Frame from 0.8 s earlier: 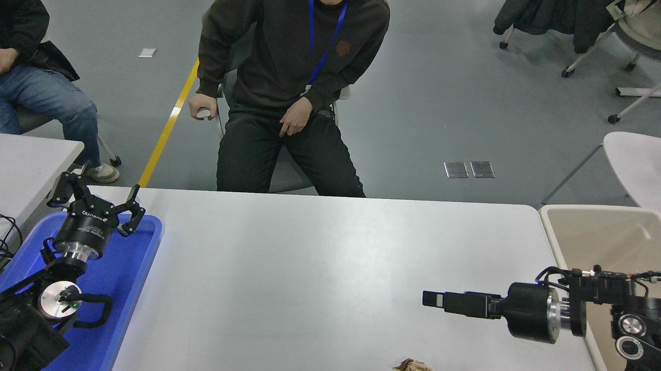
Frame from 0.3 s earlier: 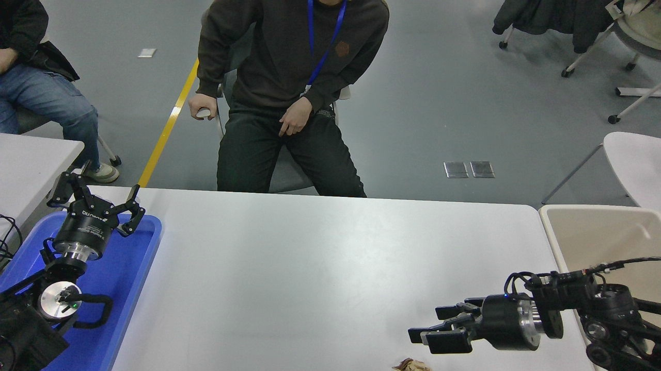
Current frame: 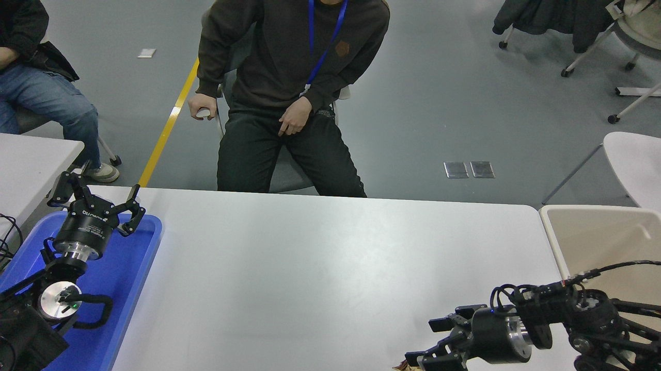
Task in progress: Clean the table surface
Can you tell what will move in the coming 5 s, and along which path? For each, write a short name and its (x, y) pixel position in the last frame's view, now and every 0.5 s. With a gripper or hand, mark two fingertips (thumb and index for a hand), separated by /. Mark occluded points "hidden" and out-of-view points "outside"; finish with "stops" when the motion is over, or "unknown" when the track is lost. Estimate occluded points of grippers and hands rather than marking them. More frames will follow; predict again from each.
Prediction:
crumpled brown paper ball: (412, 369) (412, 369) (412, 369) (412, 369) (412, 369) (415, 368) (407, 346) (397, 299) (411, 238) (435, 194) (488, 158)
left hand: (211, 118)/(197, 118) (211, 118)/(197, 118) (211, 118)/(197, 118) (211, 118)/(197, 118) (211, 118)/(197, 118) (211, 118)/(197, 118) (212, 118)/(199, 121) (289, 31)/(299, 53) outside outside outside
right hand: (280, 122)/(279, 136) (281, 122)/(280, 136) (280, 122)/(279, 136) (281, 122)/(280, 136) (281, 122)/(280, 136) (281, 122)/(280, 136) (280, 122)/(279, 136) (279, 122)/(279, 136) (296, 115)/(296, 130) (302, 108)/(304, 123) (298, 102)/(300, 117)
robot's right gripper: (404, 362)/(425, 331) outside/(410, 342) outside/(411, 363) outside/(408, 356) outside/(409, 360) outside (404, 370)/(404, 370) (387, 299)/(387, 299) (399, 242)/(399, 242) (426, 191)/(426, 191) (480, 149)/(480, 149)

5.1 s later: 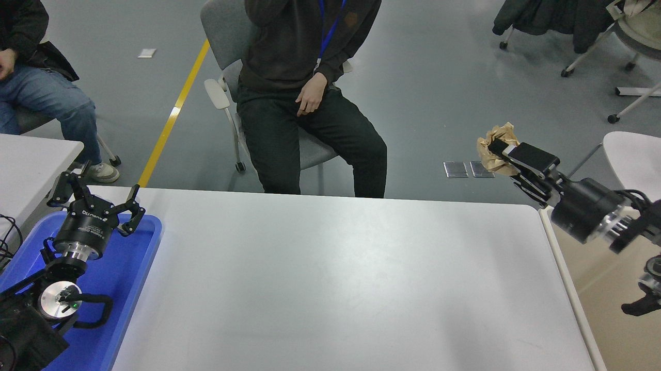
crumpled brown paper ball: (500, 150) (537, 144) (589, 152) (631, 172) hidden hidden (660, 260) (658, 274) (602, 296) hidden hidden
left hand: outside outside outside outside outside (367, 70)/(374, 86) (268, 99)/(258, 115) (235, 105)/(220, 118) (245, 113)/(231, 127) stops
right hand: (296, 101)/(299, 115) (294, 97)/(295, 113) (293, 96)/(294, 111) (293, 96)/(294, 111) (292, 94)/(293, 110) (297, 94)/(299, 108) (306, 108)/(308, 122) (312, 111)/(313, 126) (320, 126)/(321, 141) stops
robot's right gripper: (489, 146)/(489, 146) (532, 137)/(532, 137) (584, 145)/(584, 145) (633, 170)/(633, 170) outside outside outside outside/(660, 292) outside/(658, 296) outside/(660, 293) outside

